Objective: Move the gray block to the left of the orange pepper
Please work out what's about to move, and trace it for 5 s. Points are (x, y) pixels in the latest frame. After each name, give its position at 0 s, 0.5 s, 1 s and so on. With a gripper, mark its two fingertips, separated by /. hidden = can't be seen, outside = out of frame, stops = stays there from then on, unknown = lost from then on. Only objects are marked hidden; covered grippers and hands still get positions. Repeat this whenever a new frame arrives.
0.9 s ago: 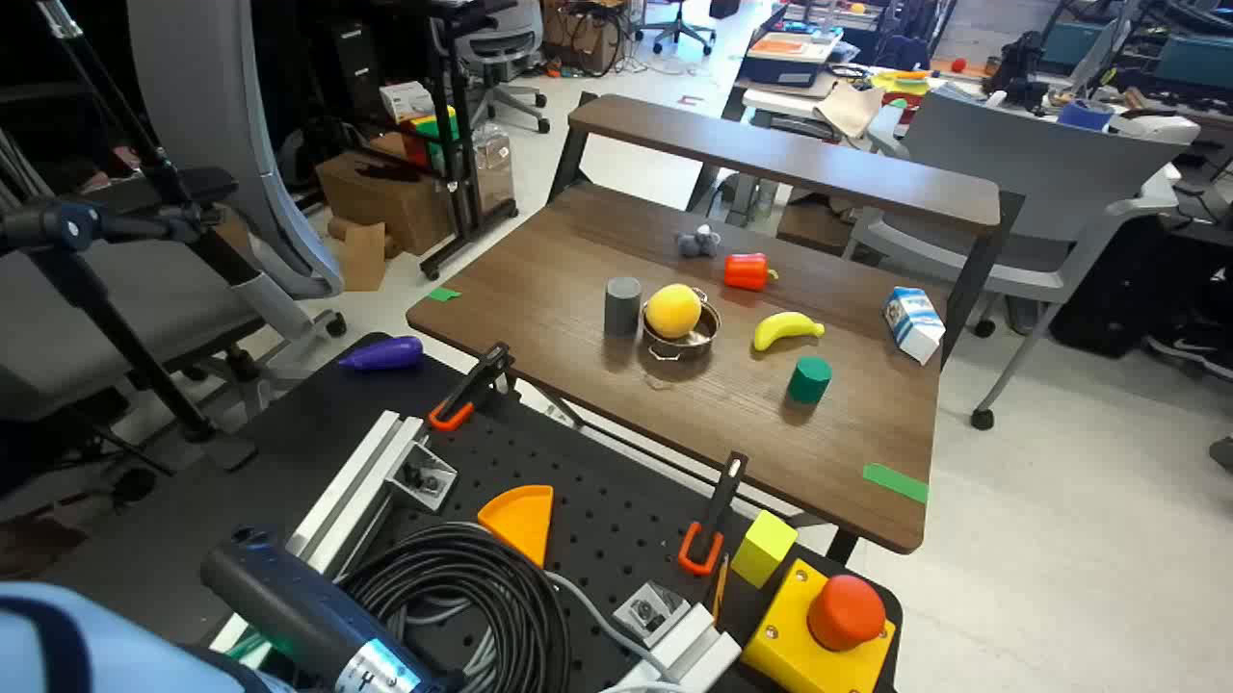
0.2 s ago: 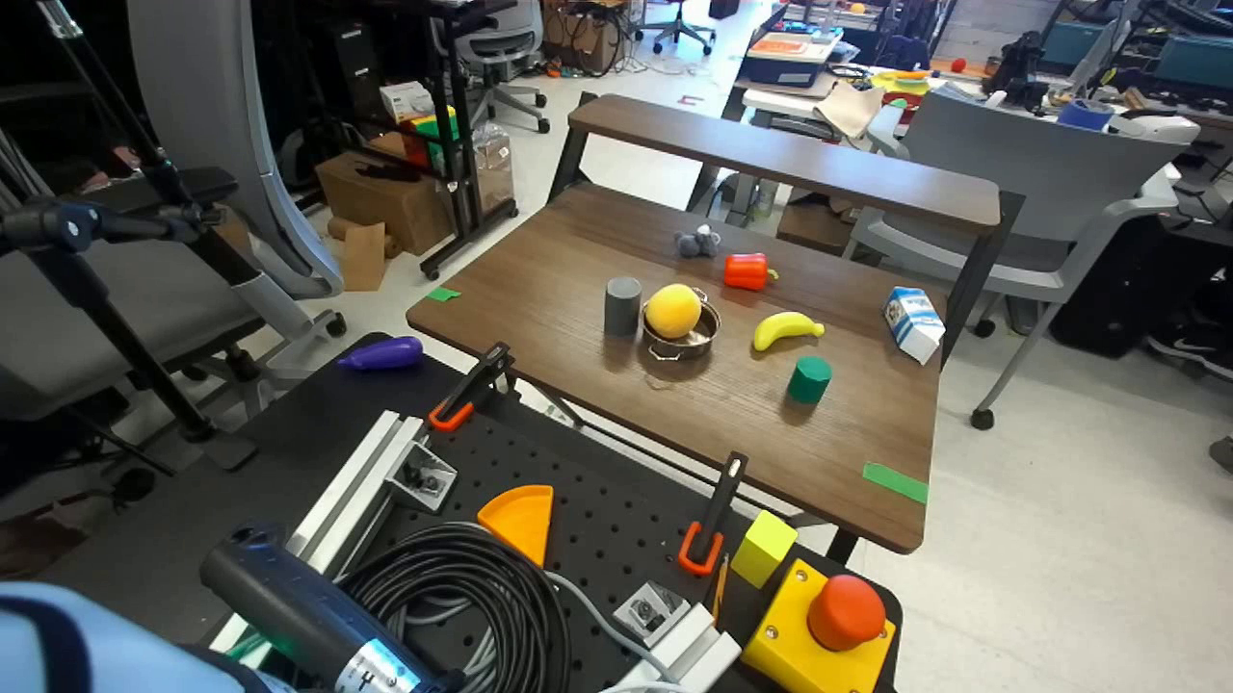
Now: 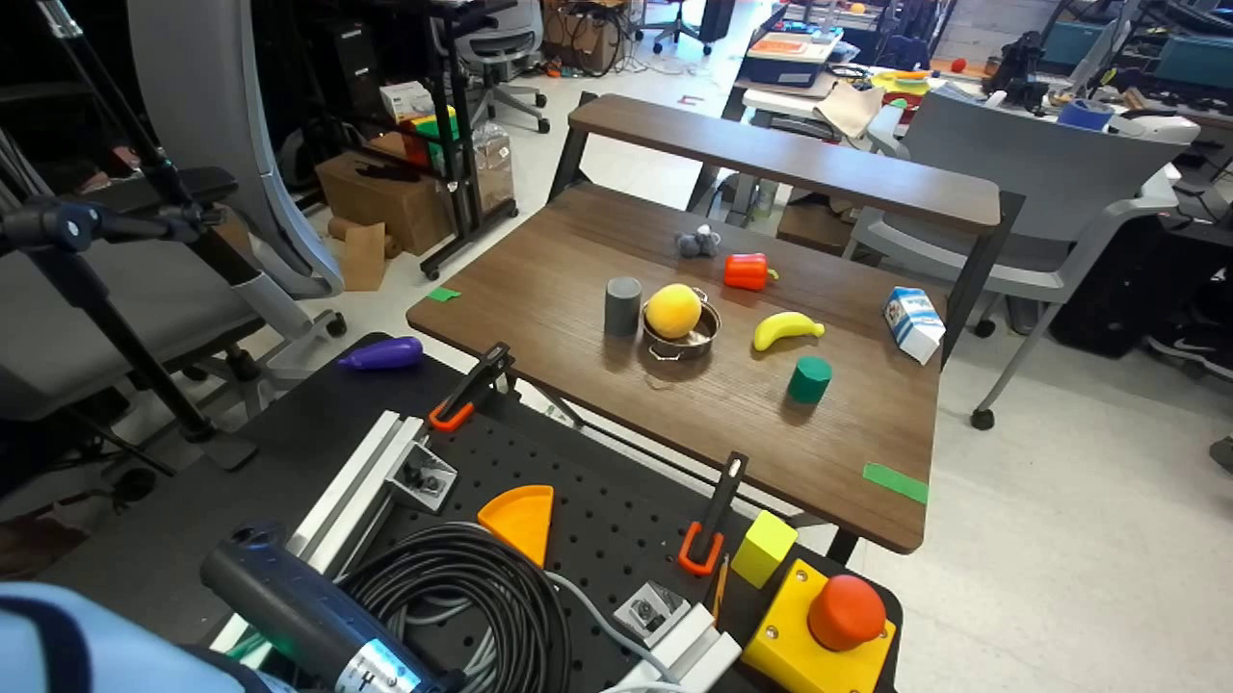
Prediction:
gray cylindrical block: (622, 308) (622, 308) (622, 308) (622, 308) (622, 308) (620, 307) (618, 301) (628, 260) (664, 212) (698, 222) (706, 261)
orange bell pepper: (749, 271) (749, 271) (749, 271) (749, 271) (749, 271) (749, 271) (749, 271) (749, 271) (749, 271) (771, 272) (807, 275)
gripper: (713, 37)/(575, 1) (661, 184)/(568, 132) (645, 274)/(586, 226) (624, 305)/(577, 262) (653, 294)/(608, 256) (639, 306)/(597, 270) (625, 303)/(604, 285) (641, 270)/(619, 255) (672, 196)/(649, 182) (724, 223)/(699, 217) (722, 256)/(698, 255)

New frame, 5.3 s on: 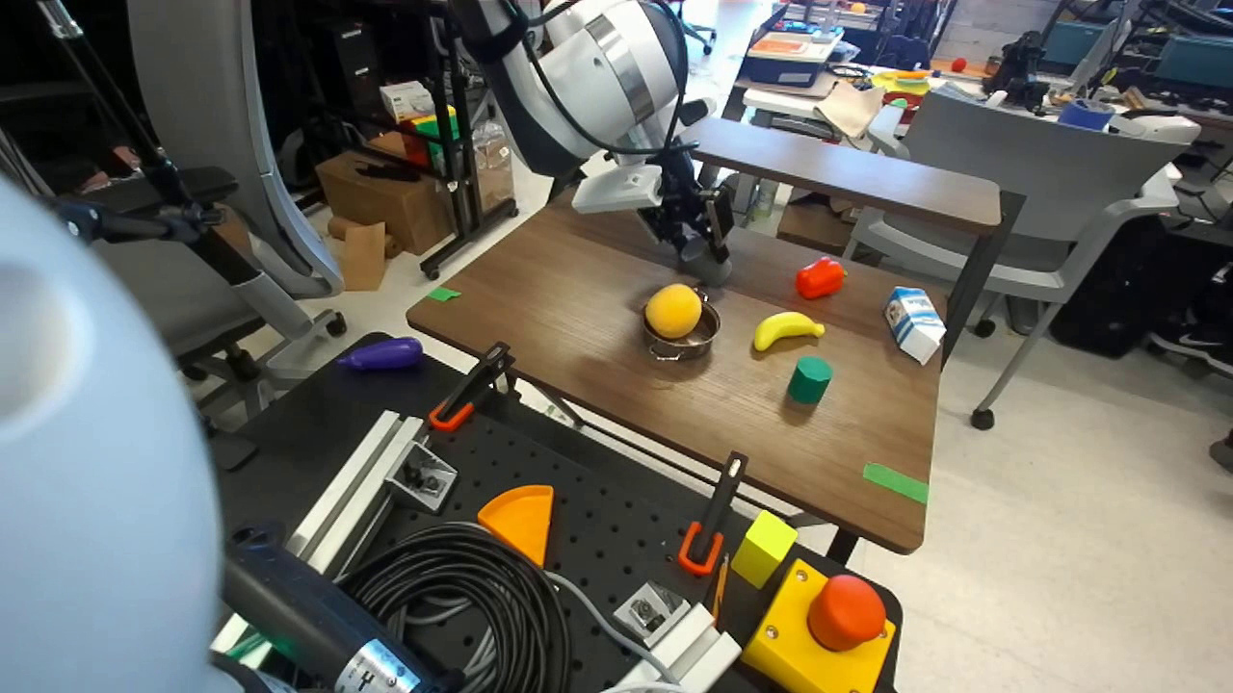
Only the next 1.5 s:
gray cylindrical block: (703, 262) (676, 278) stops
gripper: (722, 257)/(691, 258) (731, 256)/(681, 260) (706, 249)/(648, 261) (692, 208)/(616, 220)

